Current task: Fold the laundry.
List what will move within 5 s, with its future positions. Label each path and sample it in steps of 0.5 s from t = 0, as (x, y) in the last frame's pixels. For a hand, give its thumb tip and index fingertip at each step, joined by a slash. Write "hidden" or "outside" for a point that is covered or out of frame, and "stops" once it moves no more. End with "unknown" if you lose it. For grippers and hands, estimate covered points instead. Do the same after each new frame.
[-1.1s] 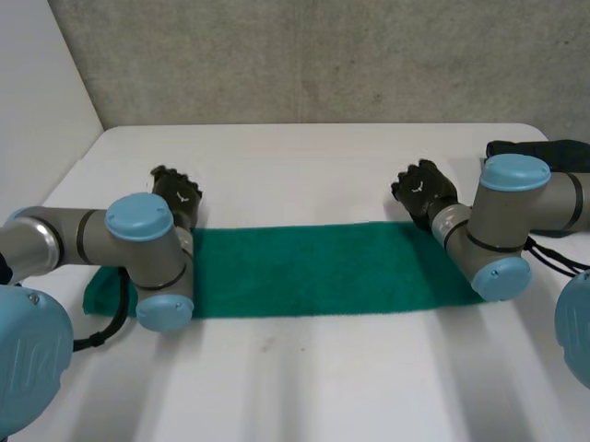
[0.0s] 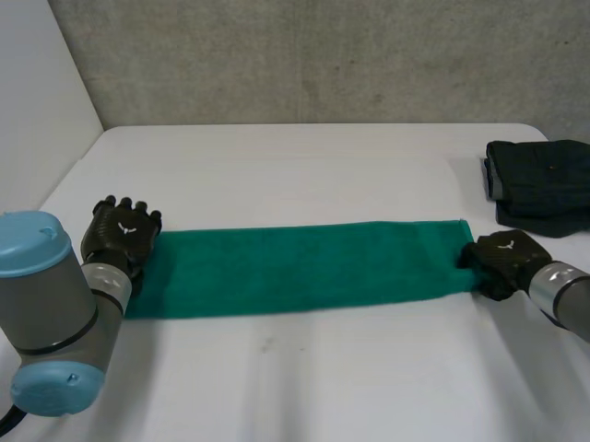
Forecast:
green towel: (285, 269) (364, 282) (294, 282) (291, 286) (284, 287) (246, 291) stops
left black robot hand: (136, 289)/(156, 216) (118, 278)/(138, 194) (113, 269)/(129, 180) (137, 257)/(155, 169) (198, 274)/(221, 188) (147, 265)/(159, 170) (220, 300)/(230, 212) (201, 334)/(212, 248) (218, 271)/(247, 174) (231, 224)/(270, 122) (230, 224)/(268, 127)
right black robot hand: (478, 288)/(460, 263) outside (268, 266)/(235, 236) (290, 294)/(233, 246) (357, 316)/(333, 289) (224, 310)/(195, 280) (284, 298)/(253, 226) (291, 319)/(264, 252) (316, 329)/(275, 259) (316, 344)/(265, 275) (300, 346)/(248, 282)

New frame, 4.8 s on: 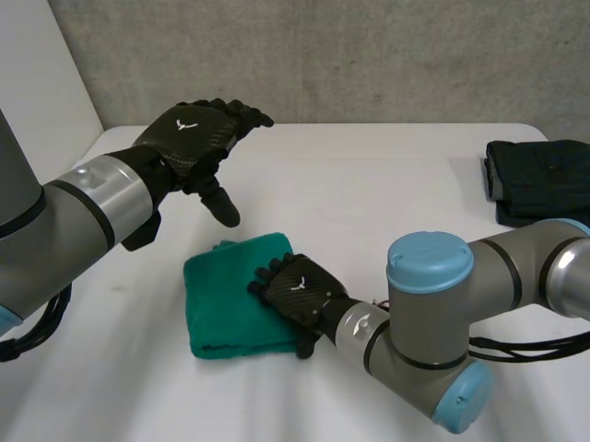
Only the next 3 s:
green towel: (246, 297) (242, 289) (242, 274) (406, 198) (540, 143) (549, 169) (556, 172)
left black robot hand: (231, 221)/(270, 122) (228, 229)/(265, 134) (227, 235)/(264, 140) (219, 233)/(254, 138) (213, 232)/(247, 136) (217, 235)/(250, 138) (224, 238)/(257, 139)
right black robot hand: (303, 354)/(252, 288) (294, 335)/(243, 274) (271, 298)/(236, 262) (434, 208)/(405, 168) (566, 145)/(544, 103) (575, 182)/(559, 146) outside

